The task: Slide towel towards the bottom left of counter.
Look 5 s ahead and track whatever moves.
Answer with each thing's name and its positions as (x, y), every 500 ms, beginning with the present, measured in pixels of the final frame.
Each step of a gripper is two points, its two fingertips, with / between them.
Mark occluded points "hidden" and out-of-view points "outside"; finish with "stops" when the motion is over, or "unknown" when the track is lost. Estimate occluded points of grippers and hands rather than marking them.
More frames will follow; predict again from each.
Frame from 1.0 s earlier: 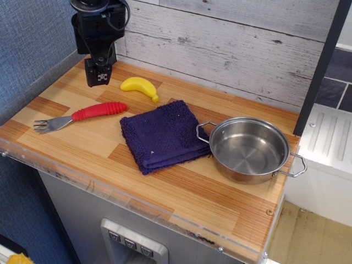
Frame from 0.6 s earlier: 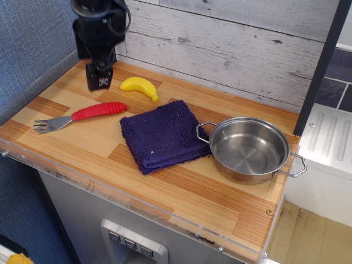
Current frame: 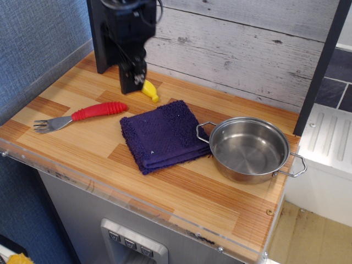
folded purple towel: (164, 137) (164, 137) (164, 137) (164, 137) (153, 139) (128, 142) (103, 140) stops
black robot gripper: (128, 92)/(113, 63) (148, 123)/(134, 97) (159, 139)/(146, 113) (162, 147)/(151, 120) (150, 149)/(138, 122) (121, 152)/(108, 125) (95, 154)/(79, 128) (92, 152)/(76, 126) (95, 141)/(77, 114) (96, 125)/(77, 97) (96, 122)/(78, 94)

